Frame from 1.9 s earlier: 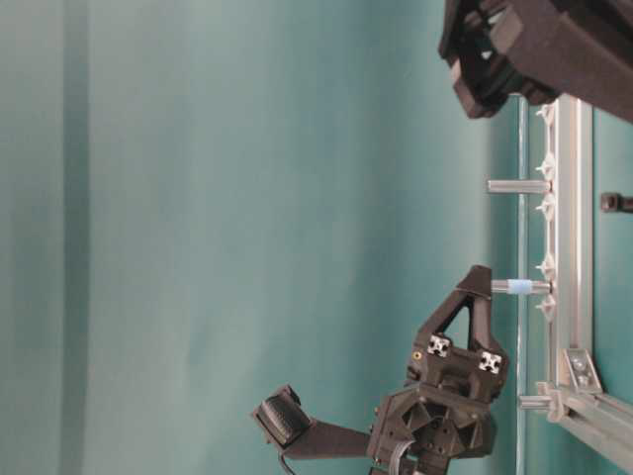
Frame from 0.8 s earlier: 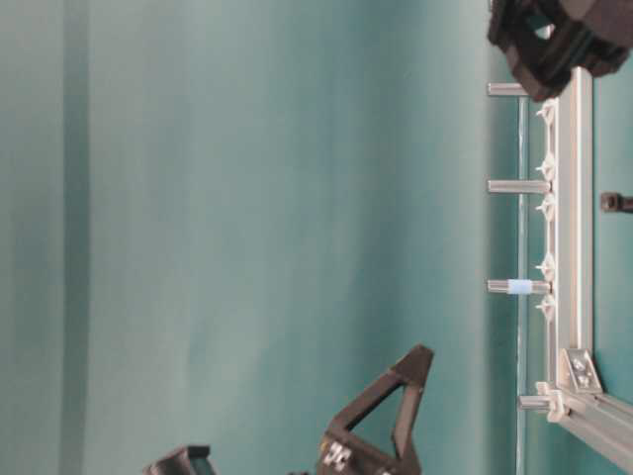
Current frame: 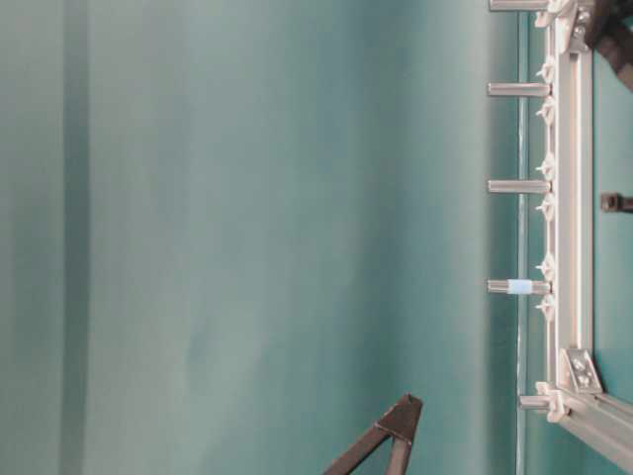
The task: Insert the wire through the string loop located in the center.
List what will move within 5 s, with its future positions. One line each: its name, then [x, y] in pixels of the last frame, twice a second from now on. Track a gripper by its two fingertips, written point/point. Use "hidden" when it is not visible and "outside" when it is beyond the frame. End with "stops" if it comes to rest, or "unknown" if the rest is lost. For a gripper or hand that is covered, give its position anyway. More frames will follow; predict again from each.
left gripper: [416, 397]/[411, 397] [423, 402]/[418, 401] [432, 408]/[426, 407] [437, 411]/[431, 410] [440, 412]/[434, 411] [442, 413]/[436, 411] [443, 414]/[437, 412] [443, 414]/[437, 412] [443, 414]/[437, 412] [443, 414]/[437, 412] [448, 418]/[441, 415]

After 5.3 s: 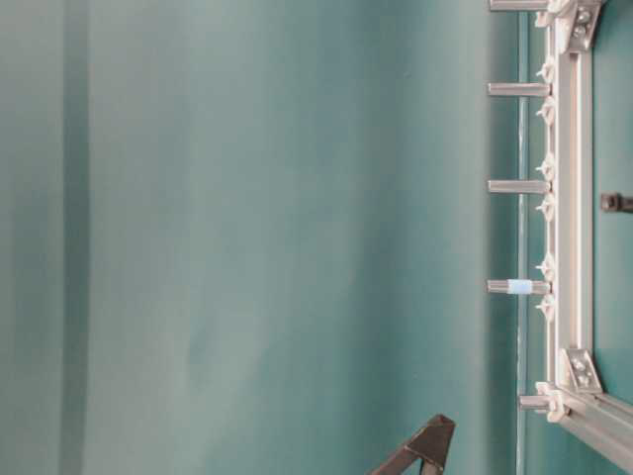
left gripper: [450, 420]/[443, 417] [453, 422]/[446, 419] [462, 428]/[455, 425] [462, 428]/[455, 426] [462, 428]/[455, 426] [474, 437]/[466, 432] [486, 445]/[477, 439] [526, 422]/[505, 408] [575, 411]/[539, 390] [605, 337]/[578, 317] outside

